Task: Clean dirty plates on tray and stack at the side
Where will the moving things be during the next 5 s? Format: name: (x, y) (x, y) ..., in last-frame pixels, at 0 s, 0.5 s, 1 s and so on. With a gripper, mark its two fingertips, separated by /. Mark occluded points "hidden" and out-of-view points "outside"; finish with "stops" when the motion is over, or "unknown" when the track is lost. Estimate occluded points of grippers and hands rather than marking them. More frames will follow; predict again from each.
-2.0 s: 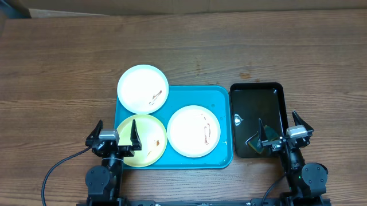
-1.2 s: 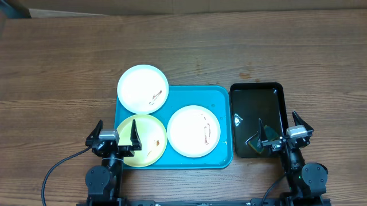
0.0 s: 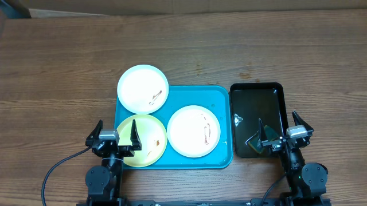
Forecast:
white plate: (194, 131) (194, 131) (194, 131) (194, 131) (194, 131) (194, 131) (199, 125) (197, 119) (197, 117) (198, 117) (199, 122)
robot's left gripper: (103, 121)/(133, 121) (102, 121)/(133, 119) (108, 109)/(140, 113) (132, 111)/(146, 109) (156, 120)/(166, 121) (165, 123)/(172, 124) (177, 120)/(177, 120) (167, 115)/(175, 115) (172, 117)/(175, 117) (171, 120)/(176, 121) (174, 120)/(175, 120)
robot's right gripper: (260, 120)/(292, 113) (260, 120)/(292, 113) (260, 120)/(292, 113) (260, 120)/(292, 113) (260, 120)/(292, 113) (260, 120)/(292, 113) (260, 120)/(292, 113) (260, 120)/(292, 113) (260, 120)/(292, 113) (260, 120)/(292, 113) (257, 127)/(287, 119)

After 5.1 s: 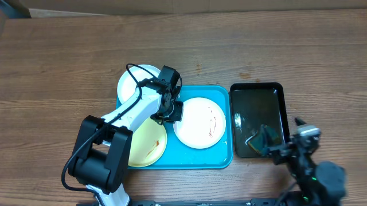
green and yellow sponge: (262, 139) (262, 139) (262, 139) (262, 139) (262, 139) (261, 134) (258, 127) (258, 129) (258, 133) (257, 135) (256, 136)
robot's right gripper: (263, 127)/(295, 119) (255, 116)/(284, 110) (261, 113)/(280, 123) (259, 129)/(279, 147) (259, 129)/(273, 143) (261, 124)/(266, 129) (255, 123)/(266, 130) (253, 129)/(260, 135) (253, 133)/(263, 141) (257, 143)/(258, 144) (249, 120)/(273, 132)

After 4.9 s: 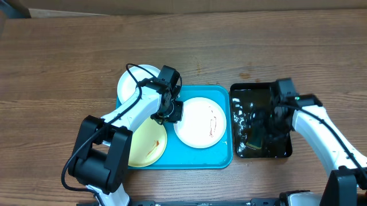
green and yellow sponge: (256, 136) (256, 136) (256, 135) (256, 139) (256, 141) (261, 132) (267, 124) (268, 127) (264, 125) (255, 118) (247, 111)
robot's right gripper: (247, 125)/(269, 138) (252, 123)/(274, 133) (257, 128)/(263, 130) (245, 133)/(270, 142) (256, 139)/(256, 140) (263, 128)/(263, 128) (269, 123)/(270, 123) (272, 124)/(272, 124) (273, 131)/(273, 131) (274, 126)/(274, 126) (253, 115)/(253, 115)

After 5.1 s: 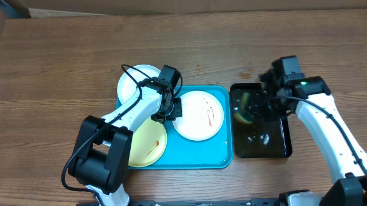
green and yellow sponge: (245, 110) (213, 118) (206, 121) (205, 120) (205, 118) (205, 120) (206, 126) (205, 124) (206, 118) (207, 110) (209, 102)
robot's right gripper: (244, 110)/(244, 110) (217, 117)/(217, 117) (215, 118)/(215, 118) (214, 120)/(214, 120) (207, 119)/(216, 121) (205, 120)/(216, 123) (215, 128)/(215, 128) (209, 123)/(210, 123) (201, 117)/(201, 117) (207, 102)/(207, 102) (212, 107)/(212, 106)

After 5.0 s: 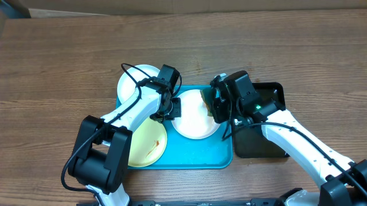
green and yellow sponge: (209, 102) (209, 104) (209, 107) (206, 112) (198, 120) (201, 91) (206, 101) (210, 110) (209, 117) (197, 111) (205, 107)
robot's right gripper: (212, 107)/(212, 106) (212, 103)/(212, 103) (213, 107)/(213, 107) (212, 111)/(212, 111) (203, 126)/(203, 126) (202, 97)/(202, 97) (208, 107)/(209, 107) (211, 114)/(211, 114) (210, 123)/(210, 123) (199, 114)/(199, 114) (203, 108)/(203, 108)

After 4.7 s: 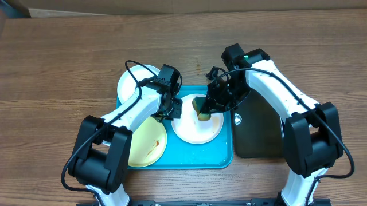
green and yellow sponge: (202, 109) (208, 106) (206, 106) (209, 113) (205, 119) (200, 126) (194, 136) (201, 125) (209, 115) (245, 113) (258, 126)
robot's right gripper: (202, 113)/(203, 113) (206, 111)/(206, 111) (205, 110)/(205, 110) (211, 120)/(211, 120) (211, 131)/(211, 131) (204, 126)/(204, 126) (194, 140)/(194, 140) (205, 144)/(206, 144) (210, 121)/(211, 121) (250, 113)/(250, 113) (253, 131)/(265, 133)

